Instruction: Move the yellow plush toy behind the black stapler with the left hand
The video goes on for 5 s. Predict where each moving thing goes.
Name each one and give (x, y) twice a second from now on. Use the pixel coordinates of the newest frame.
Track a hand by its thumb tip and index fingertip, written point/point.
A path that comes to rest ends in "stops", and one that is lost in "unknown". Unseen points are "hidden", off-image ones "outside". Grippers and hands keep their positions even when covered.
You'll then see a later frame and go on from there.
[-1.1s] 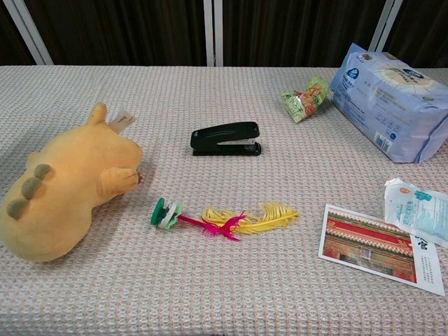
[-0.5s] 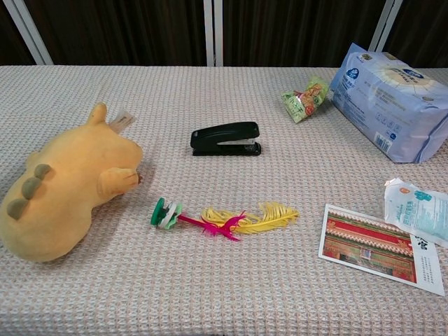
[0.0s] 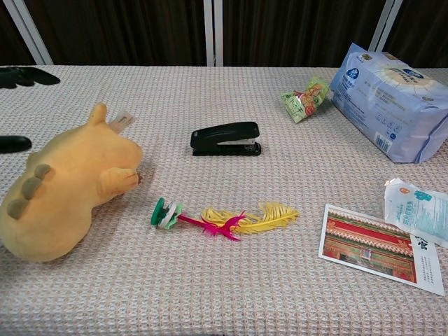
yellow plush toy: (69, 185) (69, 185) (64, 189) (62, 188) (62, 173) (112, 59) (175, 35) (218, 77) (218, 91) (217, 81) (221, 85)
left robot hand: (31, 144)/(59, 81) (84, 188)/(109, 107) (92, 207)/(121, 127) (89, 202)/(115, 144) (86, 181)/(114, 125) outside outside (234, 80)/(242, 35) (233, 98)/(242, 52) (234, 87)/(246, 22) (230, 78)/(242, 9)

